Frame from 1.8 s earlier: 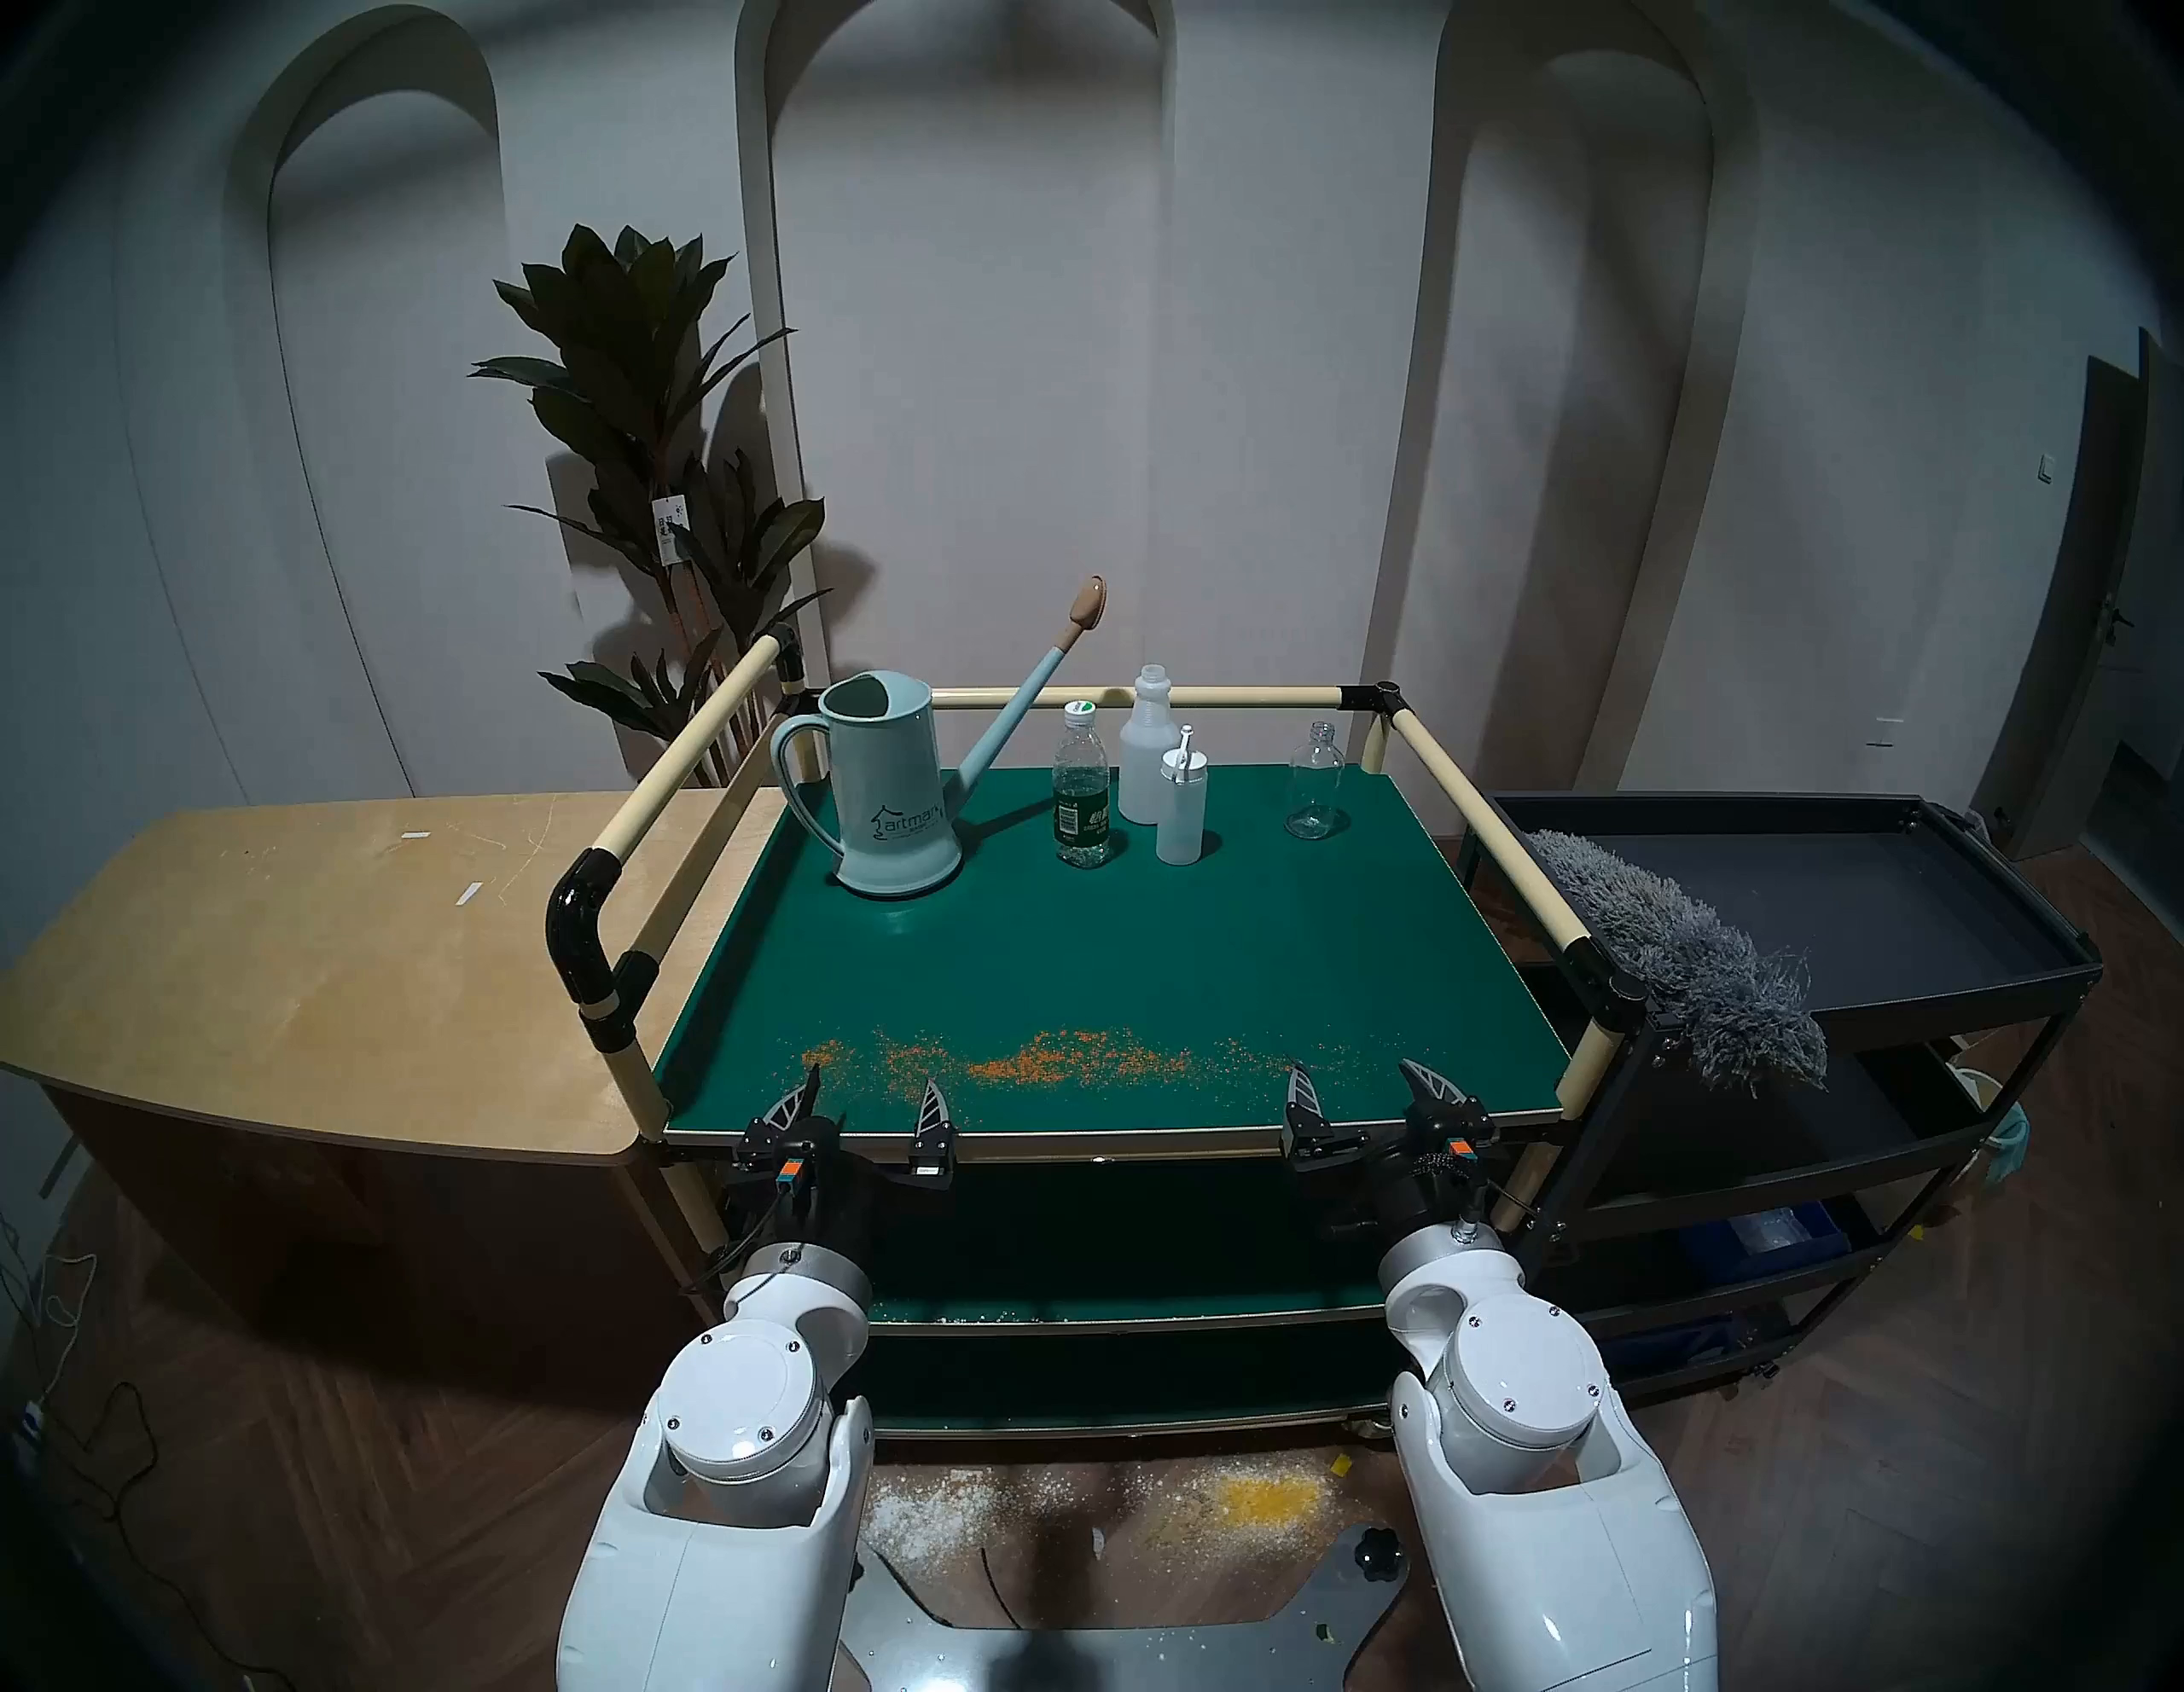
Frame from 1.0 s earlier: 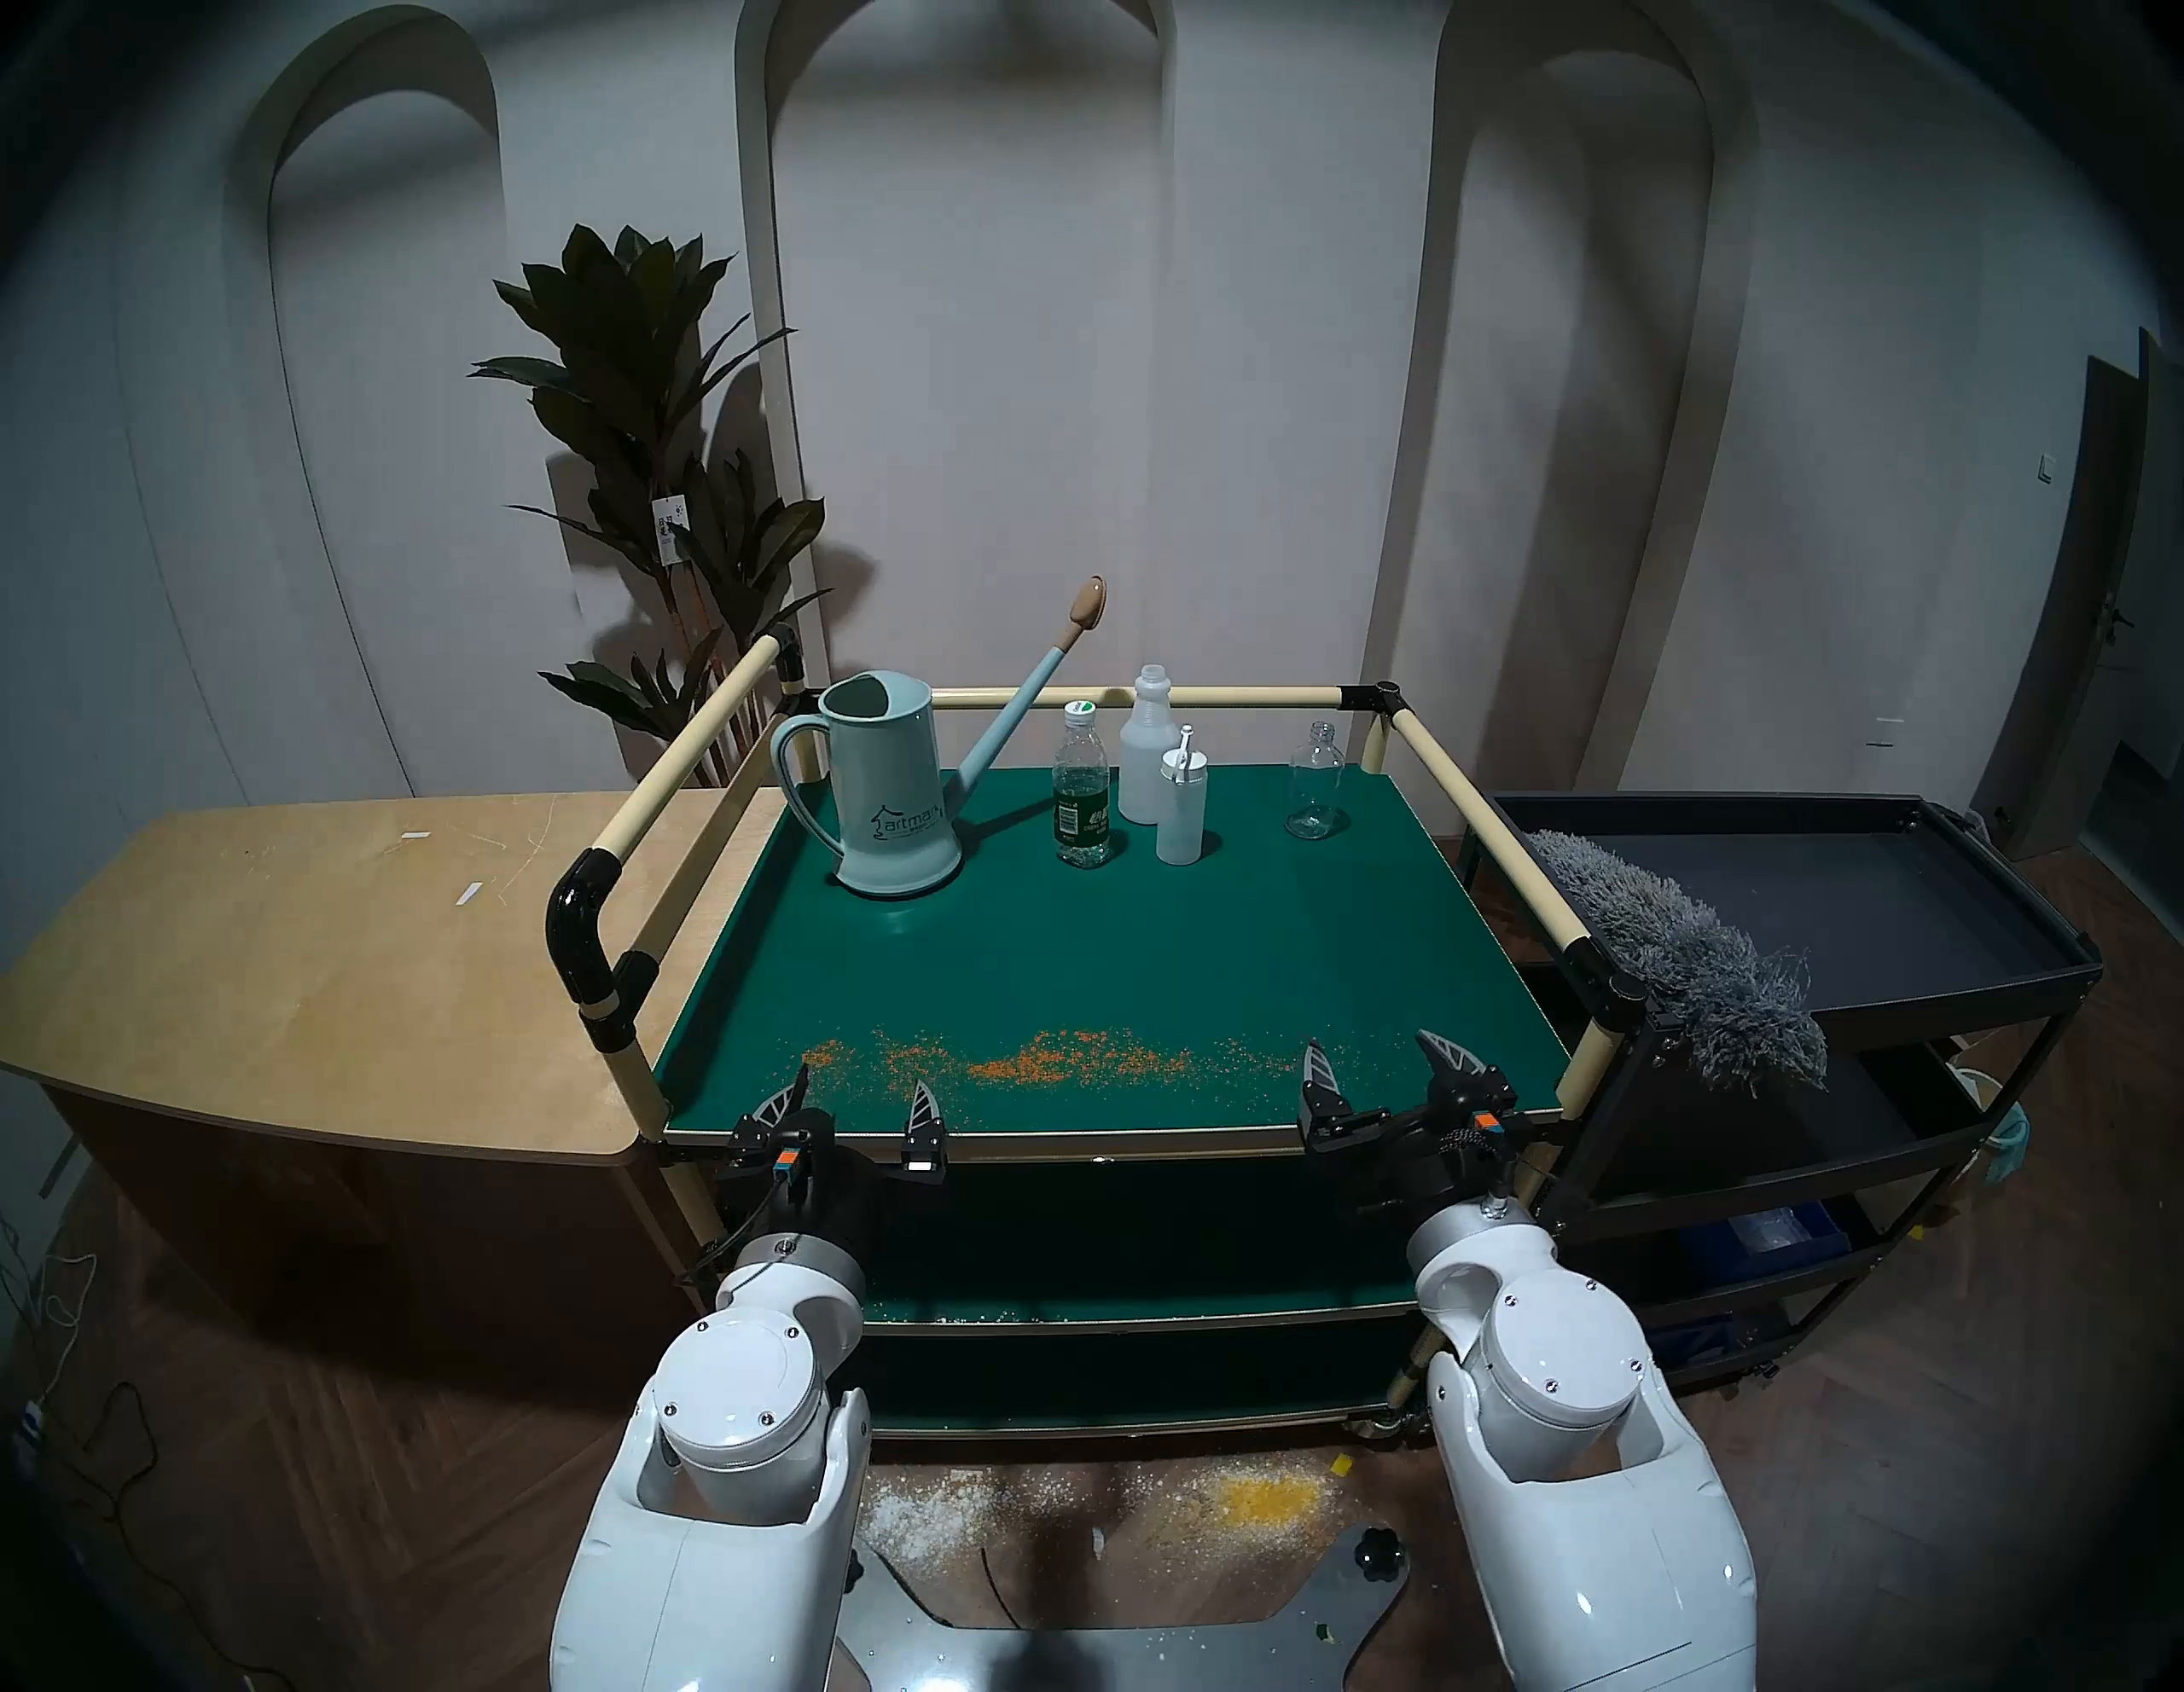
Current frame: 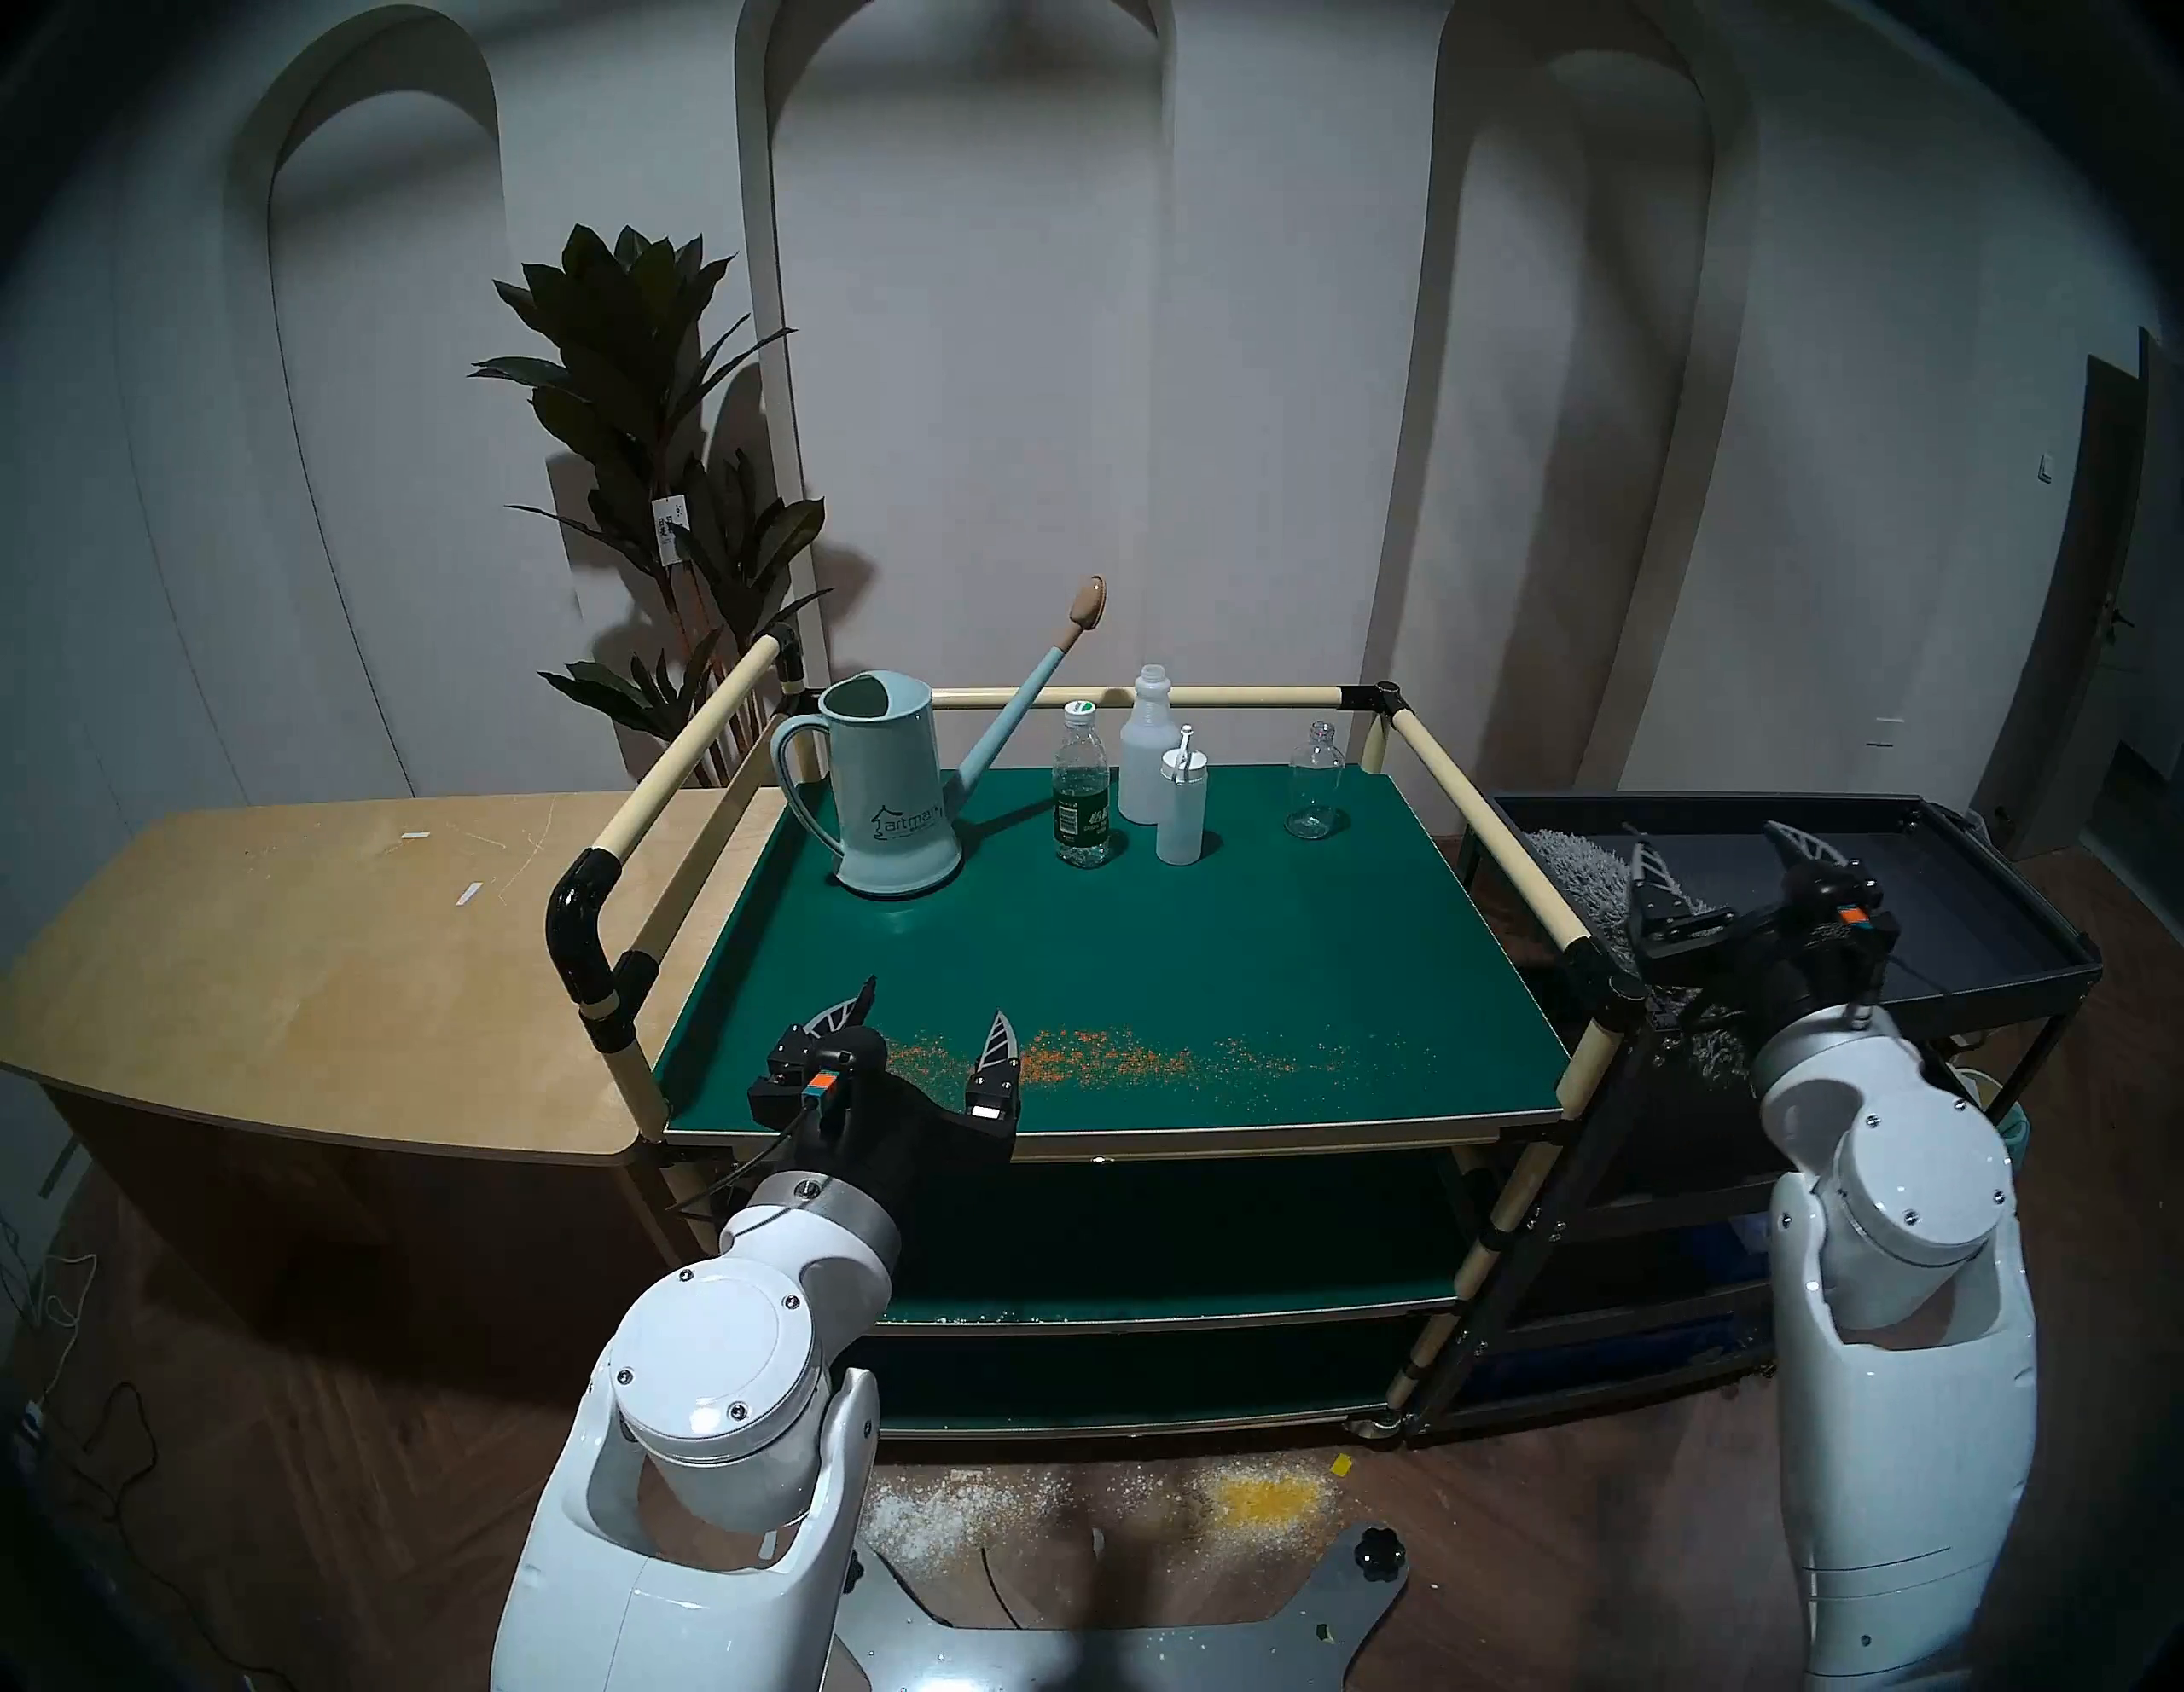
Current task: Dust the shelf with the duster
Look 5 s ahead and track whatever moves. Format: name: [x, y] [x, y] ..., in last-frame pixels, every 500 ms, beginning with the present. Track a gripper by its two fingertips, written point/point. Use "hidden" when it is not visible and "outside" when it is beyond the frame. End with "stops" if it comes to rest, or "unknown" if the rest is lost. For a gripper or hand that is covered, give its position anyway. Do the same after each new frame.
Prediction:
gray fluffy duster: [1679, 959] [1679, 959] [1679, 959] [1679, 959] [1679, 959] [1679, 959] [1679, 959] [1674, 956] [1663, 949] [1644, 927] [1606, 883]
robot's left gripper: [871, 1002]/[989, 1018] [813, 1024]/[928, 1043] [805, 1026]/[915, 1047] [849, 1029]/[957, 1051] [852, 1029]/[961, 1049] [837, 1033]/[946, 1054] [832, 1041]/[941, 1062] stops
robot's right gripper: [1748, 818]/[1627, 832] [1849, 884]/[1738, 894] [1832, 970]/[1745, 968] [1815, 973]/[1744, 966] [1784, 946]/[1719, 946] [1774, 945]/[1702, 939] [1743, 964]/[1670, 953] [1710, 980]/[1634, 973] [1710, 982]/[1630, 977] [1681, 985]/[1646, 983] [1687, 943]/[1680, 942]

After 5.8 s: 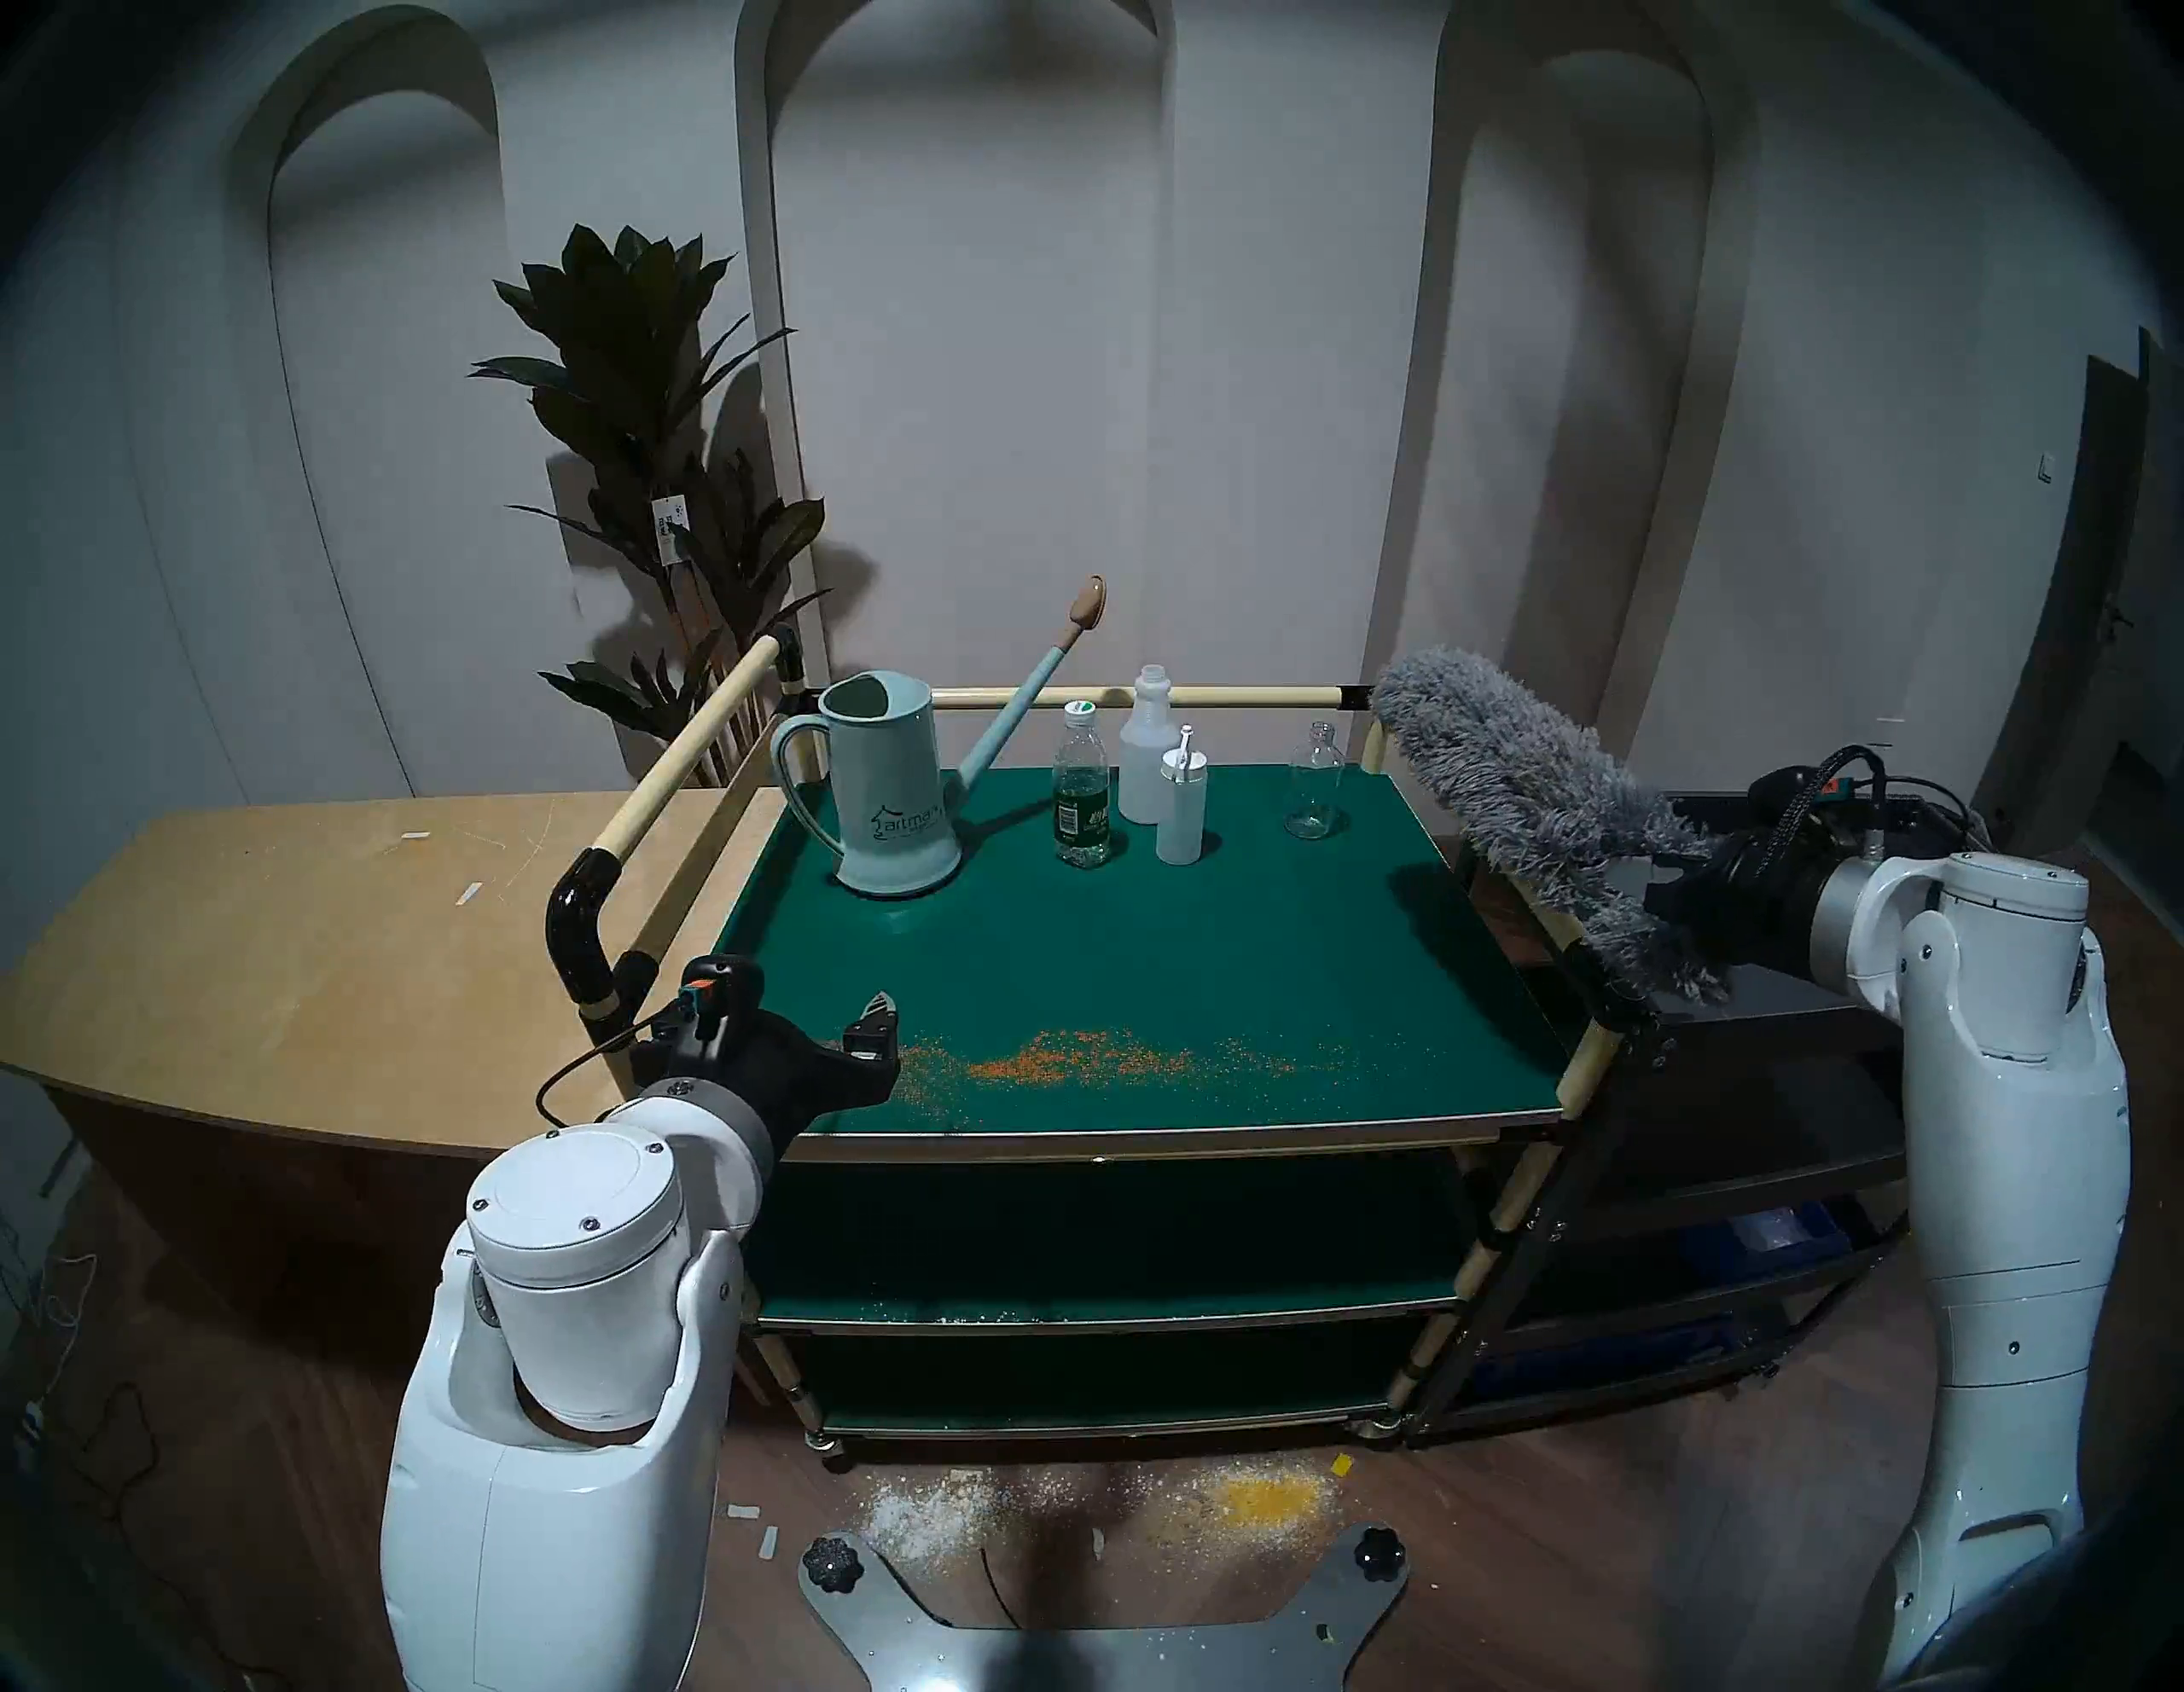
gray fluffy duster: [1546, 812] [1474, 945] [1460, 1020] [1447, 1023] [1406, 1009] [1338, 1006] [1270, 1001] [1203, 992] [1133, 989] [1073, 1000] [1007, 1017]
robot's left gripper: [755, 993]/[869, 1000] [715, 1004]/[833, 1005] [685, 978]/[808, 981] [676, 986]/[800, 987] [656, 999]/[781, 995] [588, 1038]/[718, 1025] [519, 1089]/[653, 1064] [452, 1147]/[589, 1110] [406, 1210]/[542, 1162] [370, 1269]/[500, 1210] [343, 1339]/[463, 1272]
robot's right gripper: [1590, 861]/[1583, 861] [1507, 984]/[1499, 986] [1490, 1064]/[1482, 1066] [1472, 1084]/[1465, 1086] [1434, 1073]/[1427, 1075] [1368, 1073]/[1363, 1076] [1308, 1068]/[1302, 1071] [1240, 1061]/[1234, 1065] [1180, 1060]/[1175, 1064] [1135, 1067]/[1130, 1072] [1071, 1087]/[1066, 1092]

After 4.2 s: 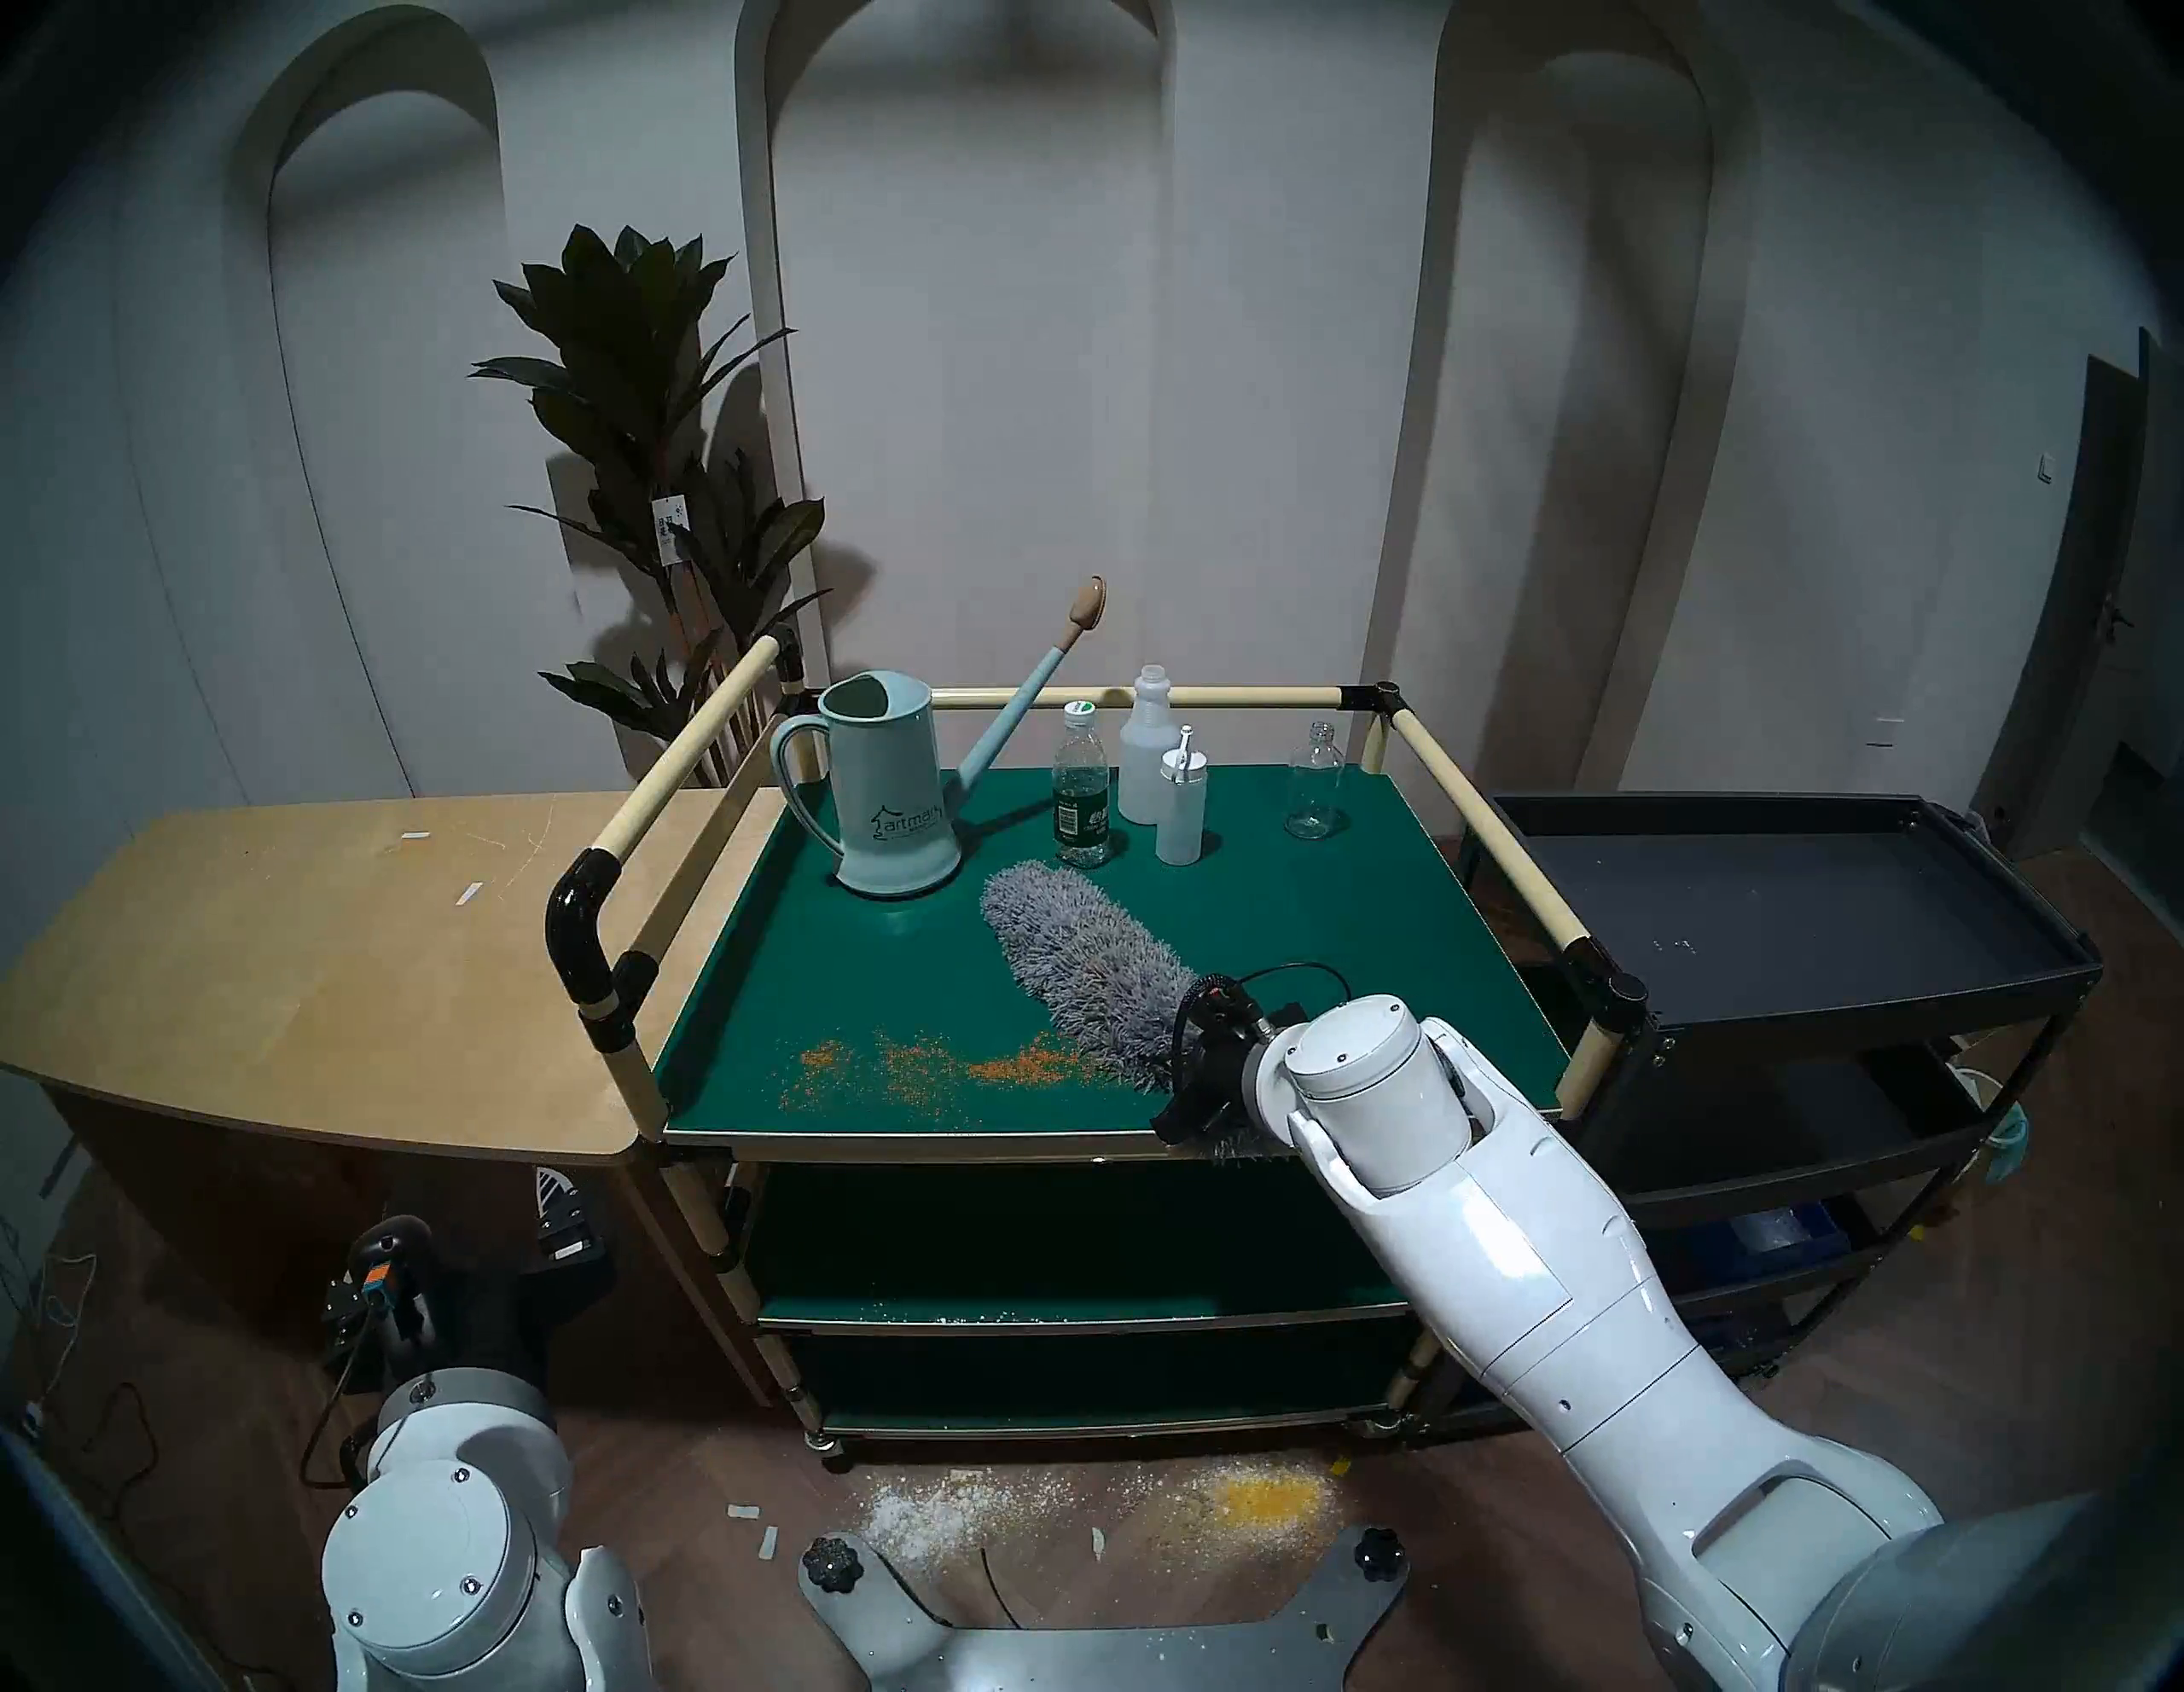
gray fluffy duster: [1113, 989] [1047, 1006] [979, 1023] [917, 1049] [892, 1203] [888, 1440] [908, 1453] [945, 1365] [1041, 1221] [1232, 1044] [1422, 868]
robot's left gripper: [392, 1232]/[527, 1181] [355, 1295]/[482, 1233] [337, 1371]/[452, 1302] [323, 1444]/[412, 1379] outside/[389, 1427] outside/[378, 1456] outside/[337, 1437] outside outside outside/[246, 1190] [226, 1136]/[360, 1057]
robot's right gripper: [1164, 1062]/[1159, 1066] [1109, 1074]/[1104, 1079] [1048, 1097]/[1044, 1102] [998, 1121]/[995, 1127] [966, 1178]/[963, 1185] [1003, 1475]/[1003, 1482] [1051, 1457]/[1051, 1464] [1119, 1377]/[1119, 1384] [1205, 1263]/[1205, 1269] [1339, 1079]/[1339, 1083] [1501, 934]/[1500, 936]

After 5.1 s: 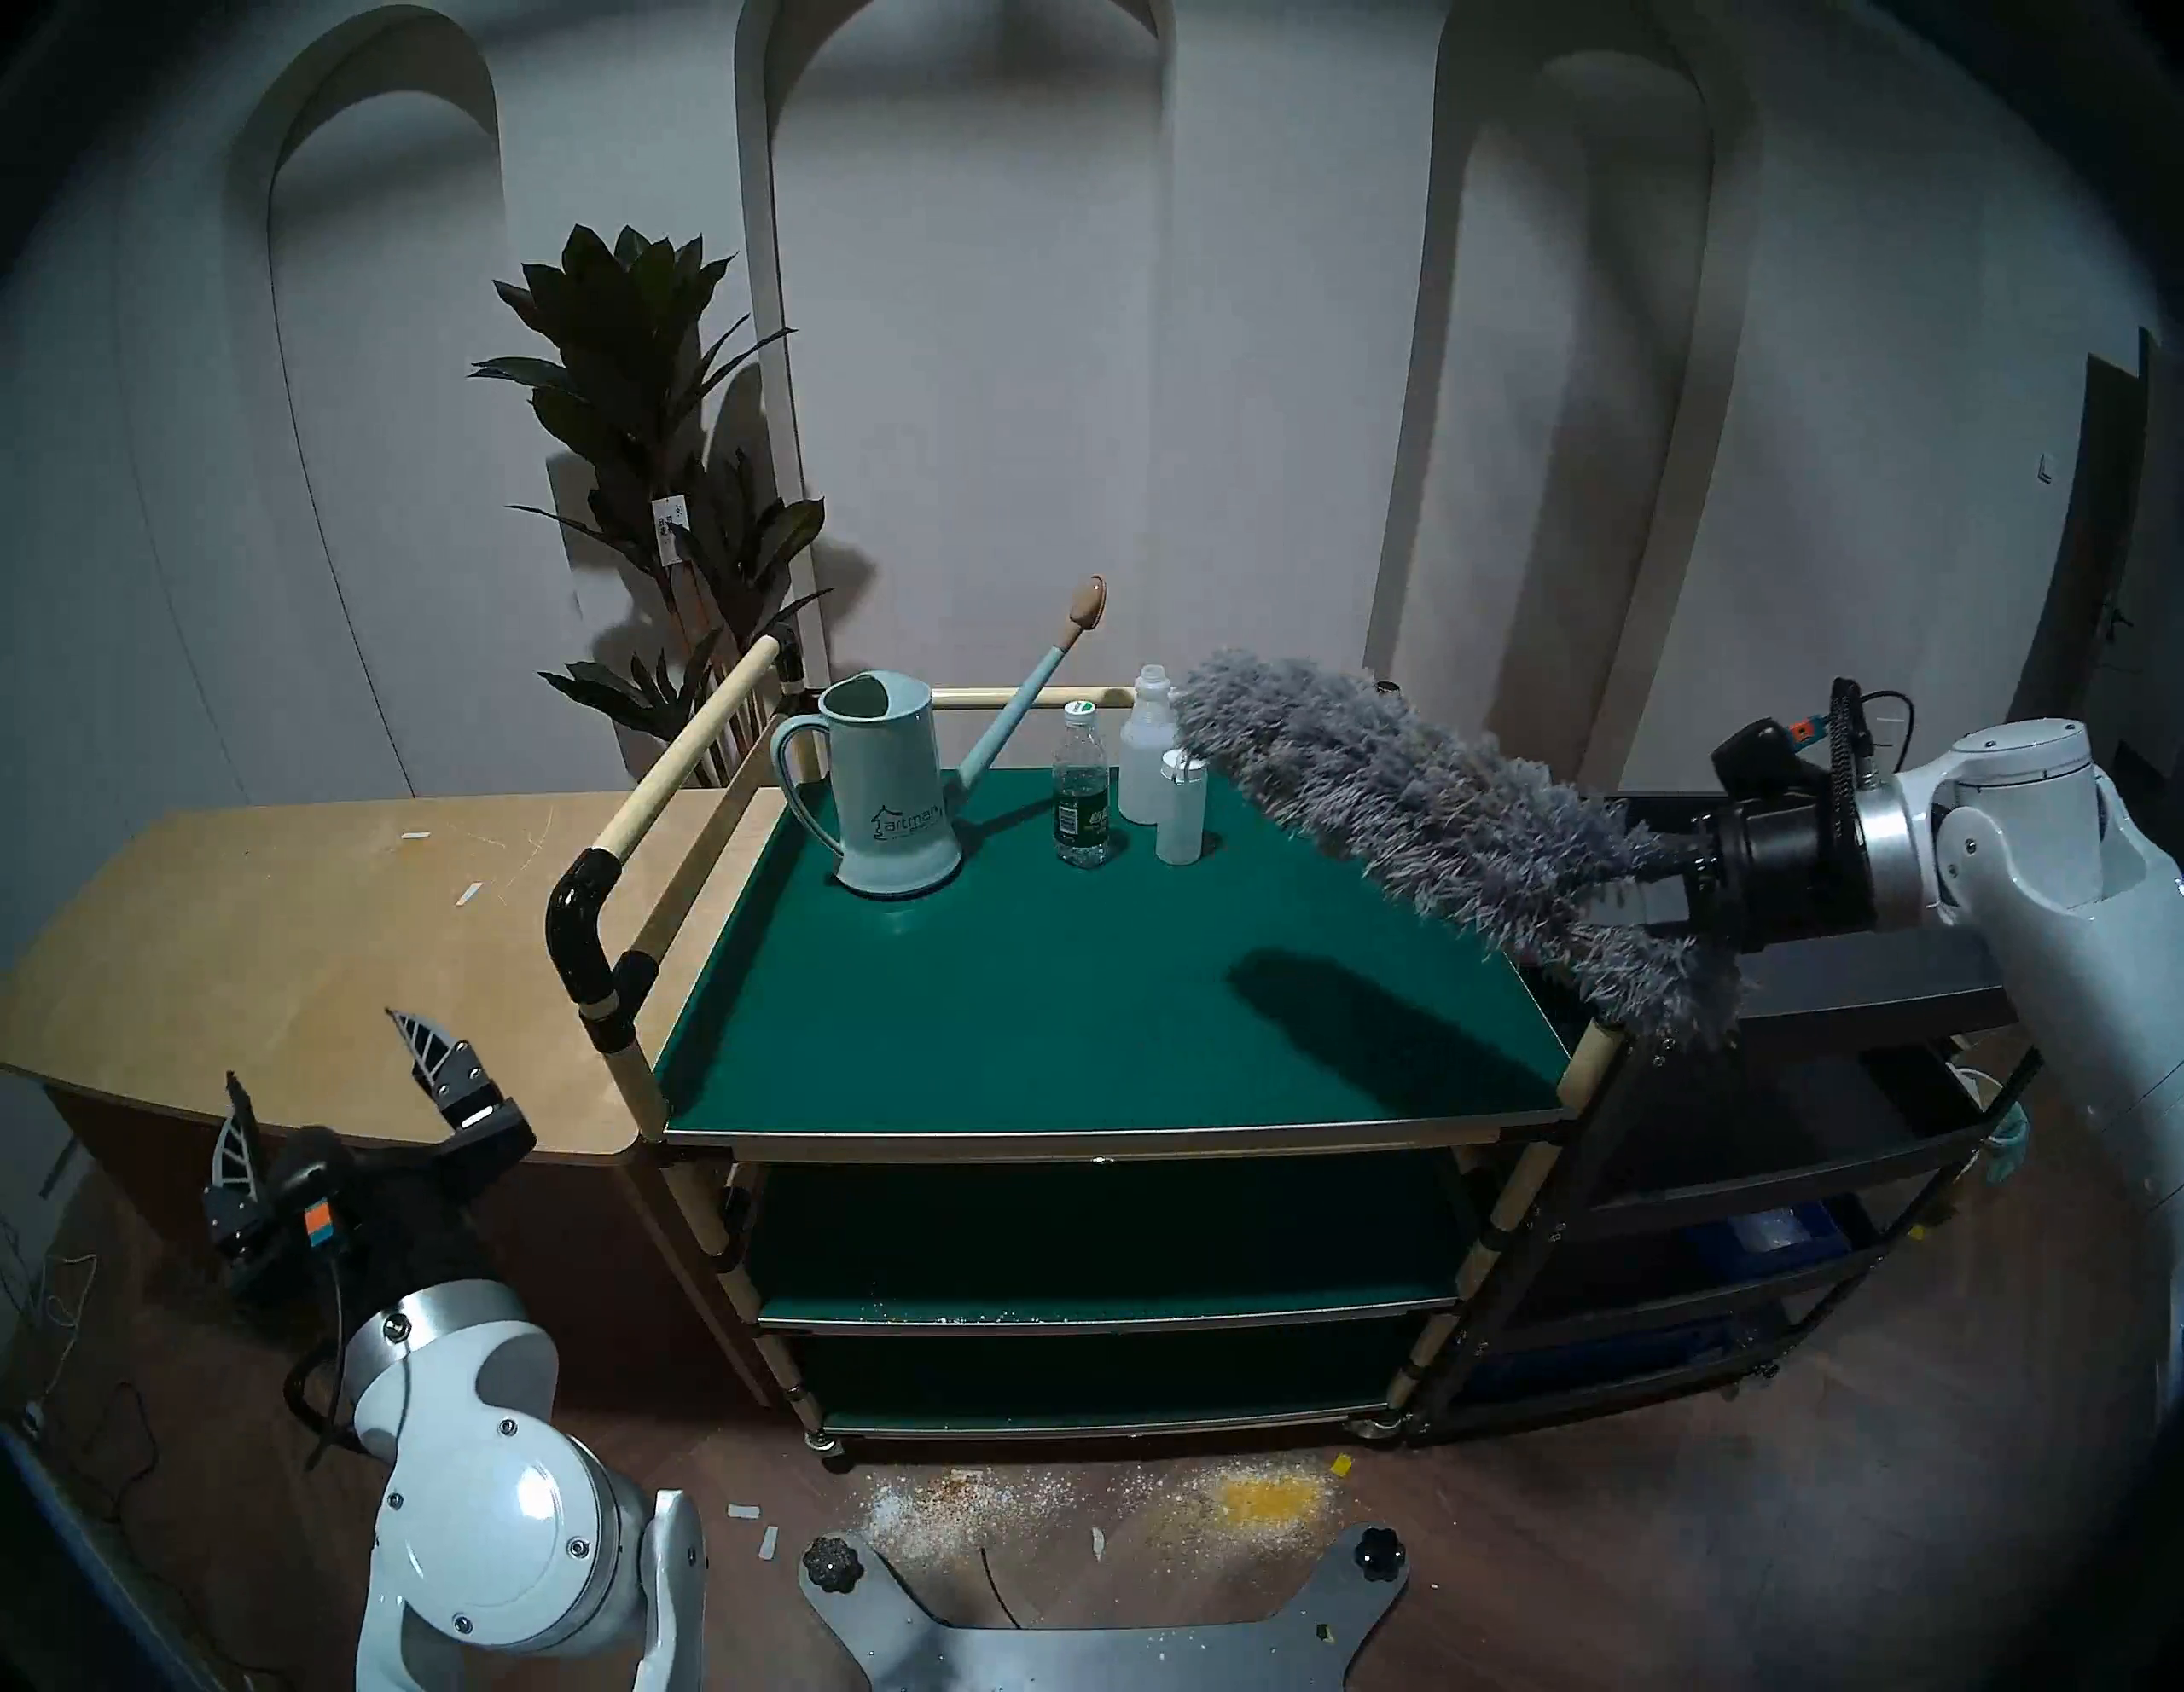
gray fluffy duster: [1460, 832] [1624, 733] [1744, 805] [1691, 849] [1638, 890] [1631, 931] stops
robot's left gripper: [238, 1098]/[379, 1022] [356, 938]/[518, 887] [552, 868]/[705, 855] [746, 819]/[880, 838] [776, 823]/[898, 850] [740, 825]/[859, 847] [748, 833]/[867, 853] [759, 831]/[879, 849] [760, 831]/[880, 849] [780, 835]/[898, 854] [821, 830]/[935, 860]
robot's right gripper: [1535, 904]/[1534, 906] [1686, 816]/[1684, 817] [1788, 877]/[1785, 876] [1756, 938]/[1752, 937] [1670, 950]/[1665, 950] [1645, 975]/[1640, 975] [1639, 969]/[1630, 969] [1685, 955]/[1629, 958] [1705, 923]/[1628, 925] [1765, 850]/[1687, 850] [1684, 775]/[1611, 776]

